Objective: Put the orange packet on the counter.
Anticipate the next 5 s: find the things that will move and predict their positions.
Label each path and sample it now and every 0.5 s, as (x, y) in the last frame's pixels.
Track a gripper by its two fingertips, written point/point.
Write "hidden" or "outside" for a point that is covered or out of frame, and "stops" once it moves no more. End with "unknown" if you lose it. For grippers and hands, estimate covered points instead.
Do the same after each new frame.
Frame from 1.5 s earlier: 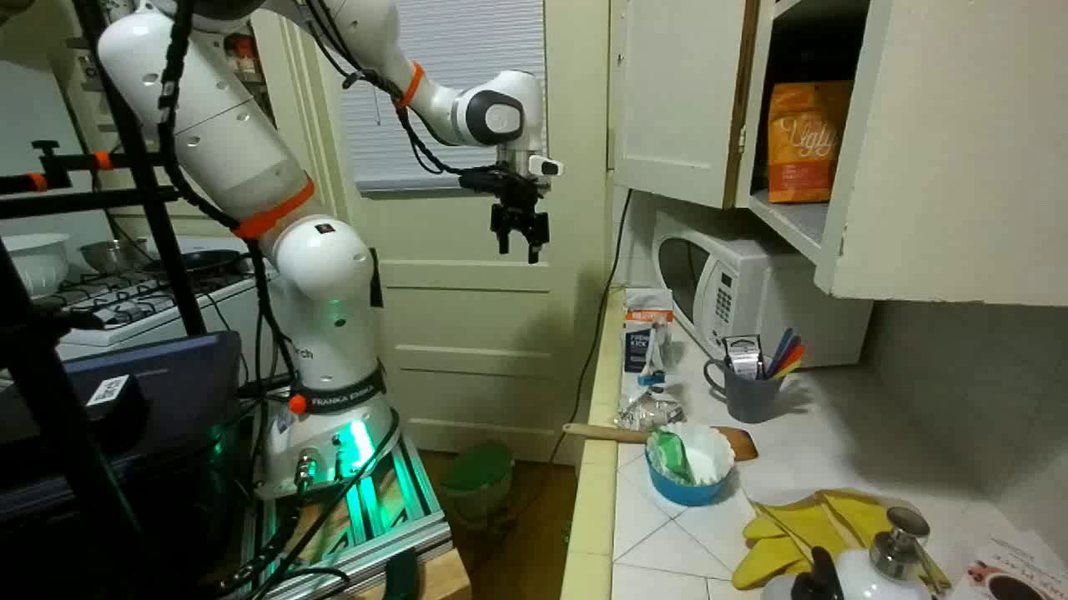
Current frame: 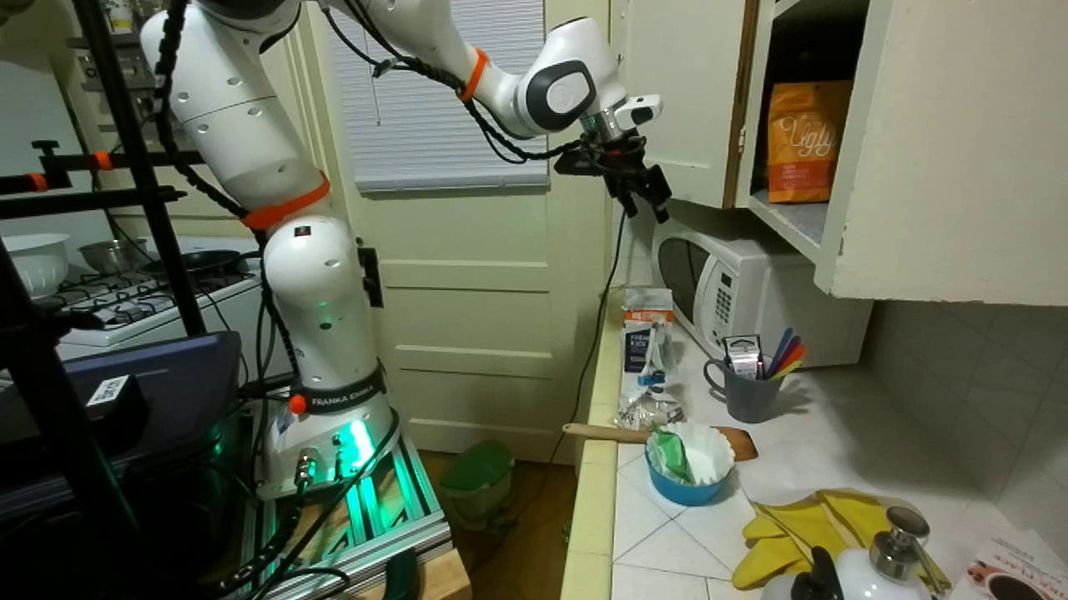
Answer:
gripper: (664, 221)/(635, 217) (678, 217)/(647, 211) (712, 180)/(683, 173) (750, 149)/(716, 148) (785, 127)/(750, 127) (772, 148)/(755, 145) (764, 145)/(764, 145) (769, 148)/(764, 147) (760, 143)/(734, 144) (789, 128)/(751, 135) (788, 126)/(751, 132)

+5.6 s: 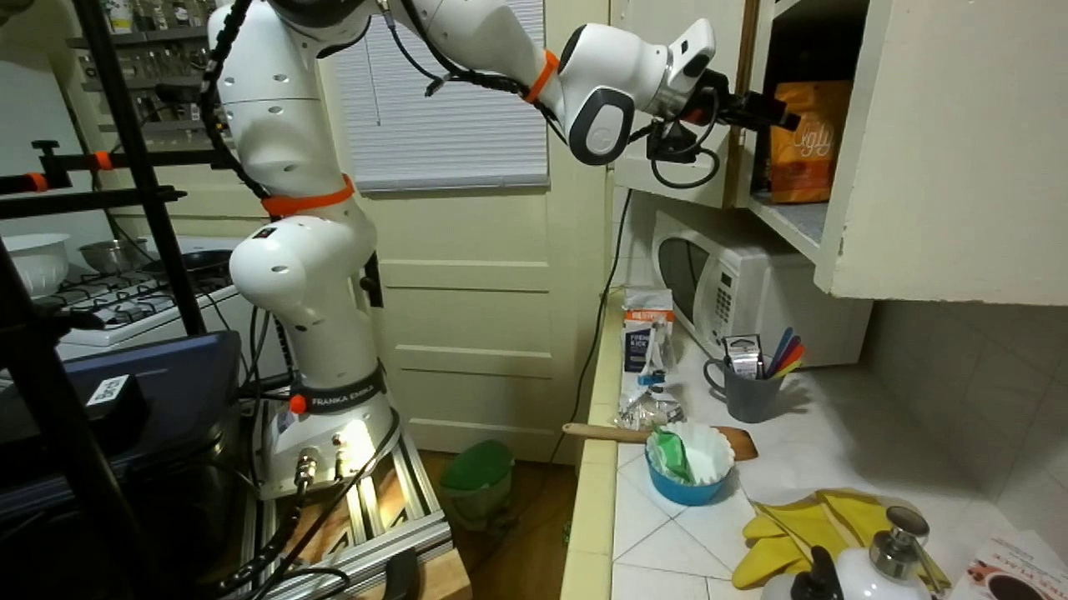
orange packet: (811, 142) (812, 141) (814, 140) (793, 147) (757, 158) (721, 169) (687, 239) (653, 323) (651, 365) (655, 365) (667, 373)
gripper: (795, 123)/(760, 125) (801, 107)/(778, 108) (798, 109)/(795, 109) (798, 96)/(797, 96) (786, 90)/(785, 91) (733, 116)/(732, 116) (684, 188)/(682, 188) (655, 273)/(654, 273) (647, 315)/(647, 315) stops

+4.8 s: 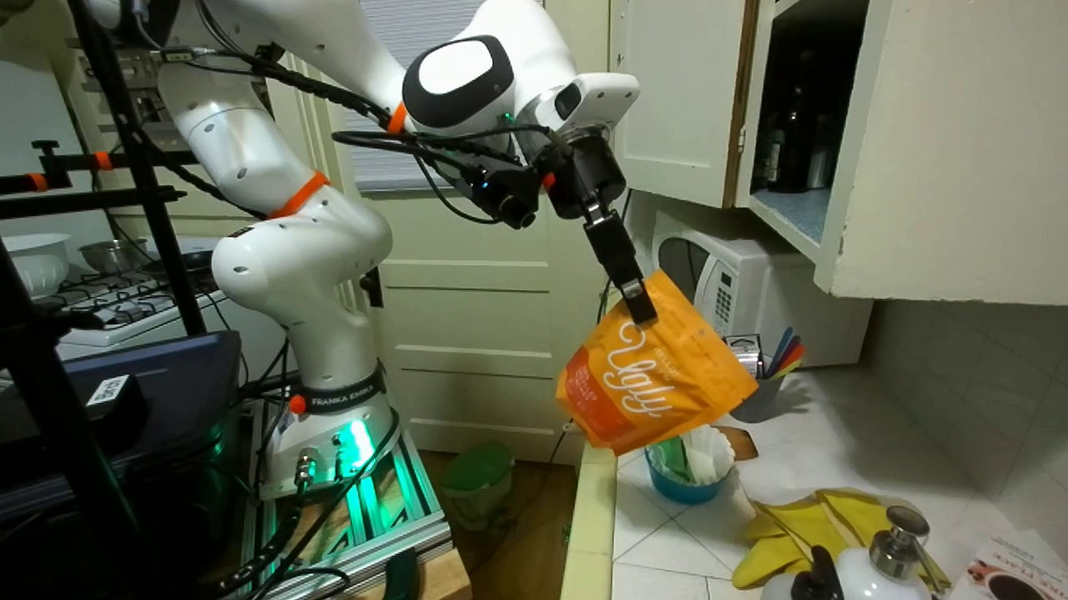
orange packet: (656, 367) (684, 382) (683, 405) (680, 426) (677, 445) (674, 464) (681, 471) (695, 471) (681, 488) stops
gripper: (648, 320)/(648, 320) (666, 333)/(666, 333) (670, 351)/(671, 351) (657, 368)/(658, 368) (647, 406)/(648, 406) (644, 426)/(645, 425) (659, 417)/(660, 417) (669, 420)/(670, 420) (668, 426)/(678, 425) (656, 422)/(686, 417) (658, 354)/(671, 339)

